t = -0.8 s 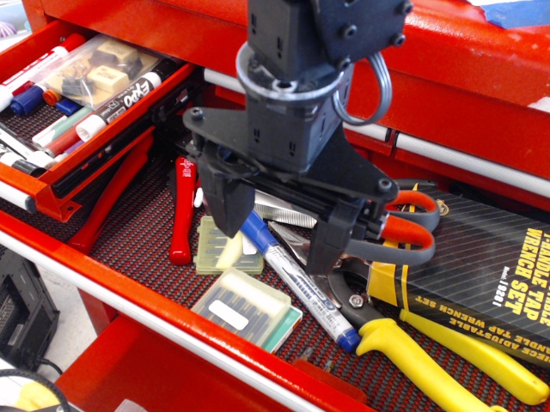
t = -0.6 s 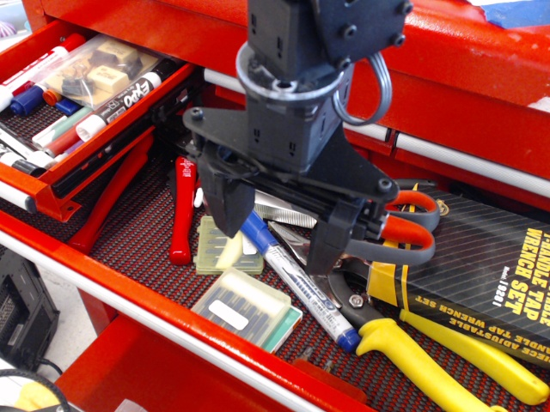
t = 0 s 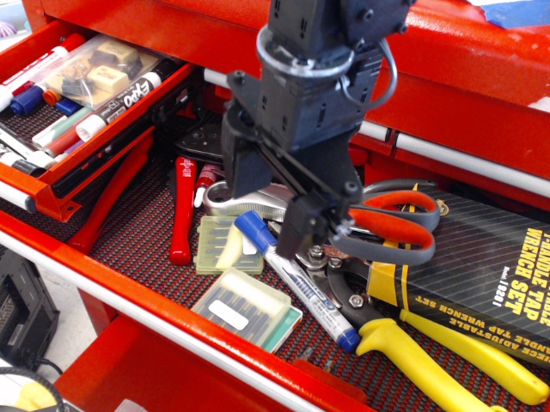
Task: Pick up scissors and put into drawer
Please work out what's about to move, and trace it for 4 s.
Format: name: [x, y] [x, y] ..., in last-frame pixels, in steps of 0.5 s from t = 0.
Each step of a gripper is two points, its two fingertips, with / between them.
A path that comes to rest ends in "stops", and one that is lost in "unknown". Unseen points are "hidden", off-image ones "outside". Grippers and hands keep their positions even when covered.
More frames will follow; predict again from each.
scissors with gray and red handles: [344, 215] [344, 215] [344, 215] [344, 215] [348, 210] [357, 226] [330, 196] [293, 152] [255, 107]
wide red tool drawer: [275, 256] [275, 256] [275, 256] [275, 256] [279, 252] [284, 245] stops
black robot gripper: [238, 197]/[284, 257] [275, 165]/[271, 210] [315, 157]/[282, 199] [340, 174]/[312, 217] [348, 182]/[323, 223] [352, 215]/[333, 260] [324, 199]/[308, 240] [287, 165]/[274, 202] [250, 132]/[240, 163]

